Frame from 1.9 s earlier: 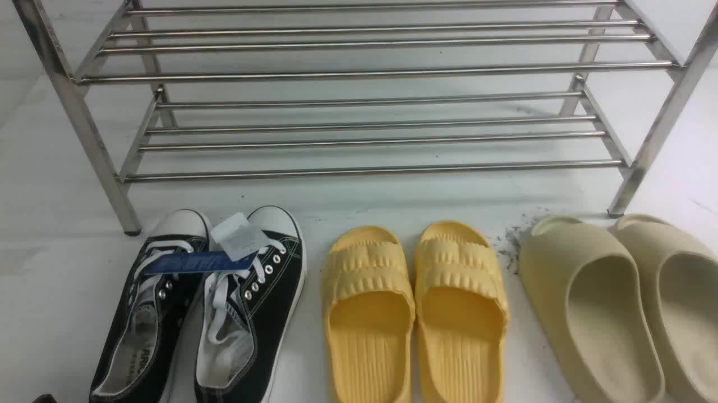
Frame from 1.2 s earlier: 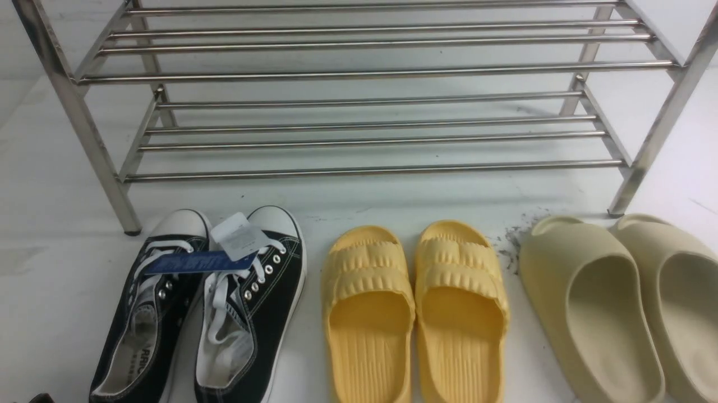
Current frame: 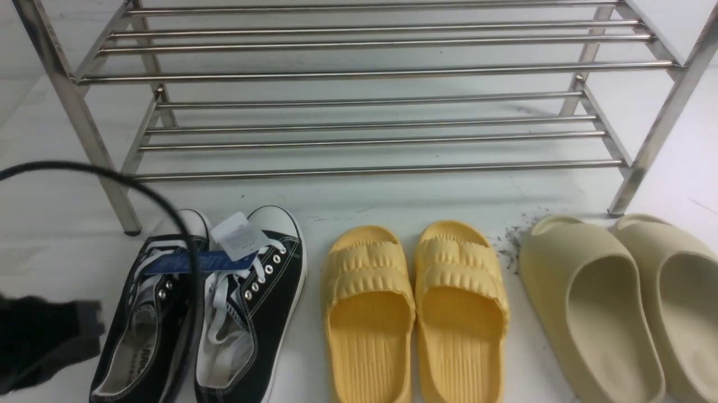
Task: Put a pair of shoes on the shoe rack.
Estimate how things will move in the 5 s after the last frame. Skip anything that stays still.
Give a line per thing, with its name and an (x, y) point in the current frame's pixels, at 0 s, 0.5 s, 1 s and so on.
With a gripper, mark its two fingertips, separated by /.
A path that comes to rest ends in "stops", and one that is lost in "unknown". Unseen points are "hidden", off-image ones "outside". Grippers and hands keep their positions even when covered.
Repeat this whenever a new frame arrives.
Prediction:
black canvas sneaker: (149, 313) (149, 313) (149, 313) (149, 313) (127, 301) (144, 251) (172, 193) (188, 159) (181, 149) (174, 139) (177, 129)
robot's left gripper: (100, 328)/(100, 328) (141, 307)/(142, 307) (147, 338)/(182, 338) (160, 351)/(184, 350) (163, 347)/(164, 347) (146, 293)/(147, 293) (194, 215)/(195, 215) (211, 181)/(212, 181) (218, 165)/(219, 165) (197, 161)/(198, 161) (205, 153)/(206, 153)

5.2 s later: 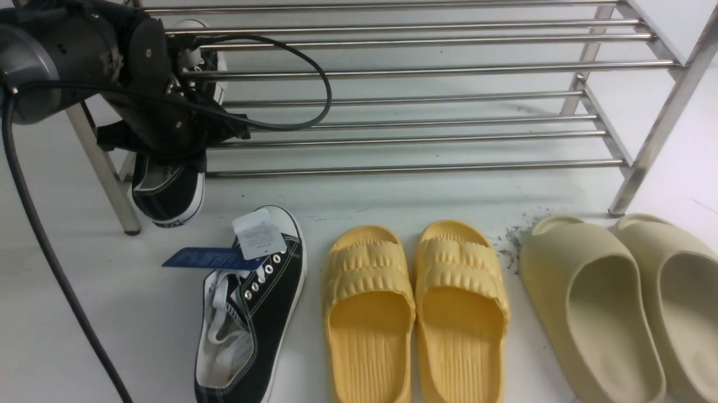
black canvas sneaker: (179, 125) (172, 133) (167, 142) (167, 141) (162, 142) (156, 143) (159, 147) (164, 150) (162, 147) stops
robot's left gripper: (206, 150)/(207, 150) (198, 149)/(199, 149) (198, 166)/(199, 166) (198, 157)/(199, 157) (194, 162)/(195, 162) (186, 158)/(187, 158) (193, 172)/(194, 172) (193, 171)/(194, 171) (192, 166)/(193, 166) stops

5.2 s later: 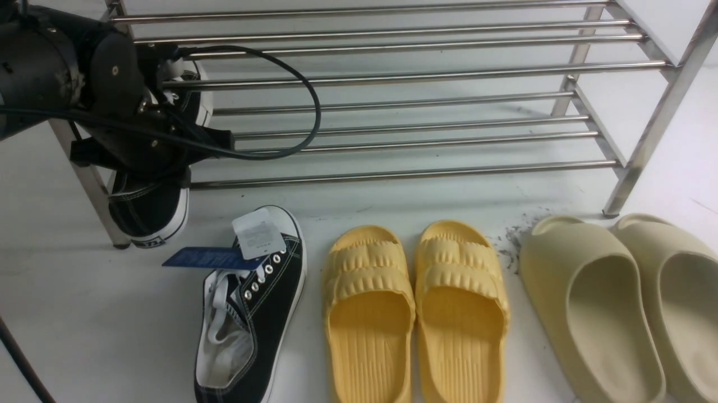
black canvas sneaker: (160, 146) (160, 146) (160, 146) (160, 146) (161, 143) (160, 141) (160, 138) (166, 135) (177, 154) (183, 166) (183, 166)
robot's left gripper: (190, 166)/(191, 166) (190, 166)/(191, 166) (190, 166)/(191, 166) (190, 166)/(191, 166) (191, 163)/(192, 163) (191, 161)/(192, 161) (191, 160)/(192, 160) (192, 147)/(197, 146) (178, 129)/(210, 127) (173, 129)/(197, 126) (169, 137)/(169, 137)

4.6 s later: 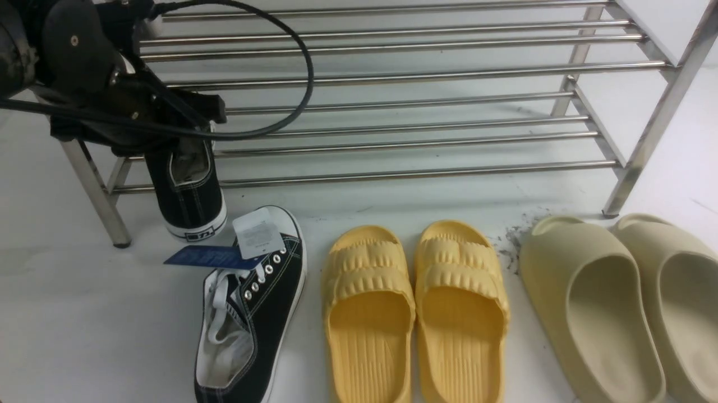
black canvas sneaker with tags: (249, 311) (249, 311) (249, 311) (249, 311) (249, 311) (249, 311) (246, 311) (238, 312) (239, 301) (249, 290) (253, 246)
robot's left gripper: (178, 136)/(191, 135) (167, 158)/(167, 158) (277, 362)/(277, 362) (238, 364)/(279, 373) (216, 373)/(252, 379) (236, 359)/(277, 370) (257, 373)/(286, 381) (278, 385)/(278, 385) (278, 351)/(278, 351) (289, 353)/(289, 353) (303, 297)/(303, 297)

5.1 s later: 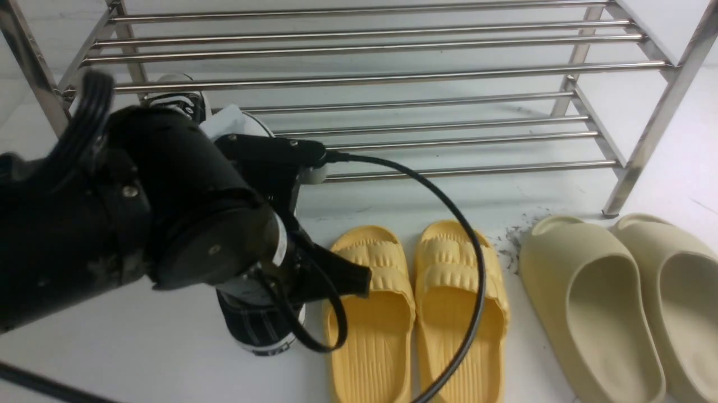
black canvas sneaker with tags: (252, 233) (270, 191) (239, 156) (250, 142) (252, 129) (239, 119) (241, 113) (240, 117) (238, 130) stops
robot's left gripper: (309, 281)/(309, 281) (319, 232)/(319, 232) (275, 190)/(275, 190) (289, 189)/(289, 189) (292, 174)/(292, 174) (276, 154)/(276, 154) (279, 148)/(279, 148) (272, 147)/(276, 148) (259, 135)/(282, 141) (258, 133)/(282, 137) (263, 145)/(281, 150)

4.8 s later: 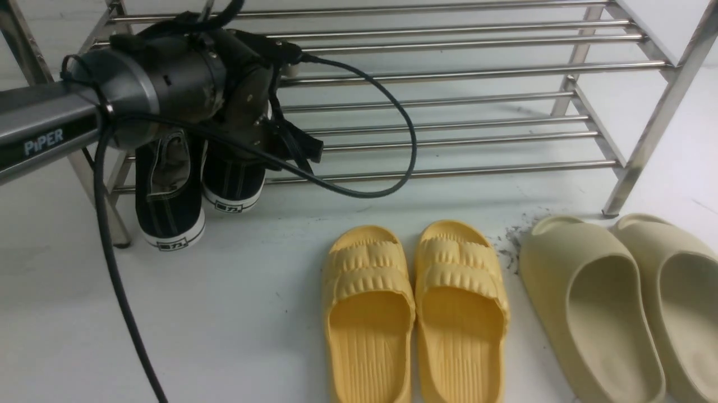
black canvas sneaker with tags: (238, 131) (238, 131) (242, 134) (245, 137) (247, 144) stops
robot's left gripper: (261, 144)/(284, 150) (273, 147)/(273, 147) (277, 141)/(277, 141) (278, 140)/(278, 140) (256, 124)/(286, 130) (252, 124)/(261, 125) (194, 177)/(194, 177) (87, 298)/(87, 298) (50, 354)/(50, 354) (32, 352)/(32, 352) (42, 392)/(42, 392)

